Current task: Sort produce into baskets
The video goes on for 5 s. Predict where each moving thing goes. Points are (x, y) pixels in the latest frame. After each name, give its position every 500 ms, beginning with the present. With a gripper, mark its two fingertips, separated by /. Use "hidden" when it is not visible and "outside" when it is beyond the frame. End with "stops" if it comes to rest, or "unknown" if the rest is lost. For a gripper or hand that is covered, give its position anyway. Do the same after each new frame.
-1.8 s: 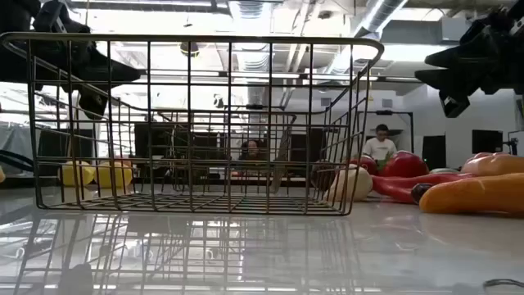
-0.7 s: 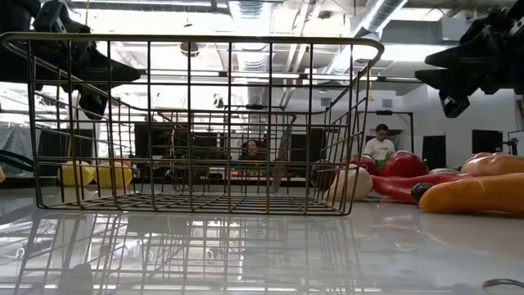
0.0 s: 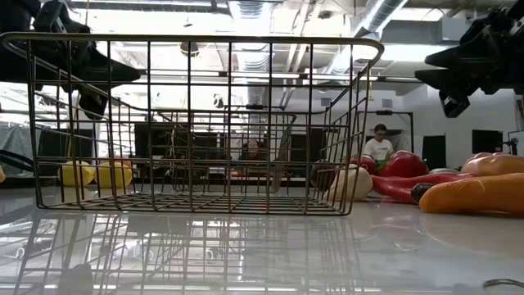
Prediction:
robot's left gripper: (139, 76)/(139, 76) (143, 80)/(143, 80) (142, 84)/(142, 84) (142, 81)/(142, 81) (139, 36)/(139, 36) (156, 55)/(156, 55) (173, 58)/(173, 57) (178, 58)/(178, 58) (177, 59)/(177, 59) (176, 63)/(179, 52) (176, 64)/(180, 49)
robot's right gripper: (425, 66)/(415, 82) (425, 66)/(415, 82) (425, 66)/(415, 81) (424, 31)/(414, 50) (426, 10)/(416, 31) (422, 17)/(415, 38) (421, 21)/(415, 41) (415, 25)/(409, 44) (405, 21)/(401, 40) (398, 19)/(394, 39) (398, 17)/(393, 37)

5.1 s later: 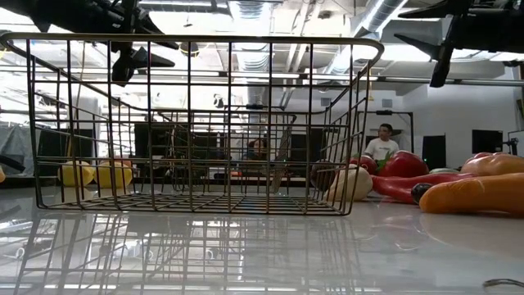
robot's left gripper: (175, 64)/(179, 49) (172, 64)/(177, 52) (169, 88)/(175, 77) (165, 91)/(172, 80) (161, 98)/(166, 88) (138, 112)/(141, 104) (117, 120)/(117, 116) (116, 127)/(114, 126) (125, 135)/(122, 134) (114, 147)/(110, 146) (116, 148)/(111, 148)
robot's right gripper: (397, 17)/(393, 37) (398, 17)/(393, 37) (397, 17)/(393, 37) (397, 17)/(393, 37) (397, 17)/(393, 37) (396, 20)/(392, 40) (396, 22)/(392, 41) (393, 31)/(390, 50) stops

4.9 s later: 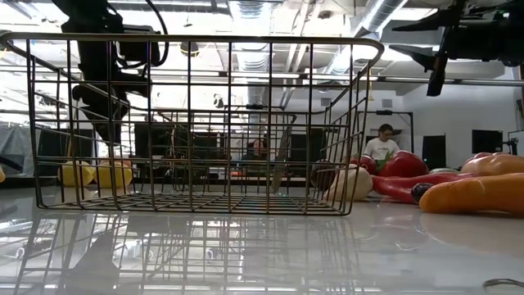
yellow lemon: (114, 175) (114, 175) (112, 175) (112, 175) (112, 175) (112, 175) (110, 175) (116, 175) (128, 175) (138, 175) (138, 175)
robot's left gripper: (117, 146)/(112, 146) (113, 161)/(104, 163) (110, 161)/(100, 162) (105, 152)/(94, 153) (101, 157)/(87, 159) (119, 153)/(99, 155) (104, 167)/(82, 171) (96, 168)/(86, 170) (87, 165)/(86, 165) (111, 149)/(107, 148) (125, 132)/(127, 127)

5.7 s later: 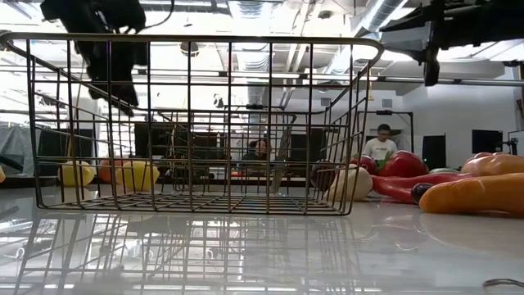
yellow lemon: (138, 175) (138, 175) (138, 175) (138, 175) (138, 175) (139, 176) (138, 172) (139, 149) (157, 114) (188, 100) (216, 113)
wire basket: (199, 125) (199, 125) (199, 125) (199, 125) (199, 125) (205, 121) (219, 122) stops
robot's left gripper: (133, 116)/(137, 107) (142, 101)/(146, 89) (142, 105)/(148, 90) (139, 130)/(142, 121) (143, 156)/(143, 149) (135, 178)/(133, 173) (126, 172)/(125, 169) (129, 150)/(129, 144) (149, 111)/(151, 104) (183, 102)/(186, 92) (209, 117)/(212, 107)
robot's right gripper: (377, 31)/(378, 49) (363, 33)/(364, 50) (369, 32)/(372, 48) (372, 21)/(373, 37) (373, 16)/(373, 34) (371, 18)/(371, 36) (371, 18)/(371, 36) (371, 18)/(371, 36) (367, 28)/(369, 44) stops

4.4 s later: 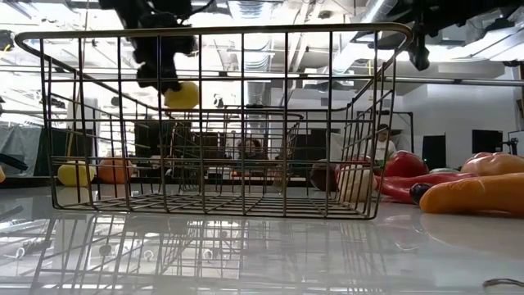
yellow lemon: (182, 97) (215, 112) (219, 116) (216, 119) (213, 166) (214, 175) stops
yellow lemon: (76, 174) (76, 174) (76, 174) (76, 174) (76, 174) (76, 174) (76, 174) (76, 174) (74, 174) (64, 173) (118, 134)
robot's left gripper: (175, 101)/(178, 92) (207, 118)/(210, 107) (212, 122)/(215, 114) (208, 124)/(212, 116) (210, 124)/(216, 113) (170, 109)/(176, 102) (111, 126)/(116, 120) (83, 137)/(79, 135) (74, 158)/(62, 161) (76, 170)/(65, 172) (96, 152)/(95, 151)
robot's right gripper: (365, 33)/(368, 48) (365, 29)/(367, 46) (360, 35)/(362, 52) (358, 32)/(360, 49) (359, 31)/(360, 49) (360, 33)/(362, 51) (349, 50)/(352, 65) (343, 43)/(347, 56) (345, 39)/(347, 53) stops

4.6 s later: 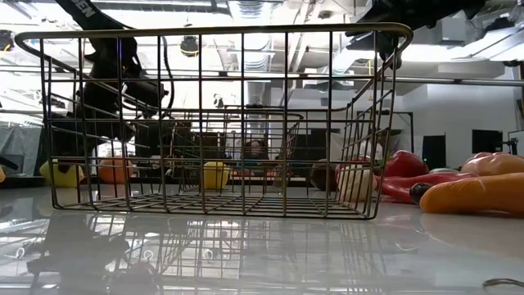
yellow lemon: (62, 173) (131, 124) (201, 75) (207, 116) (213, 157) (215, 176) stops
robot's left gripper: (73, 169)/(64, 171) (107, 141)/(107, 140) (200, 75)/(203, 66) (215, 92)/(219, 81) (215, 86)/(221, 67) (87, 80)/(85, 60) (9, 108)/outside outside outside outside outside
robot's right gripper: (345, 35)/(347, 51) (345, 36)/(347, 51) (345, 37)/(347, 52) (345, 37)/(347, 52) (345, 37)/(347, 52) (345, 37)/(347, 51) (346, 33)/(347, 49) (346, 33)/(347, 49) (348, 28)/(347, 45) stops

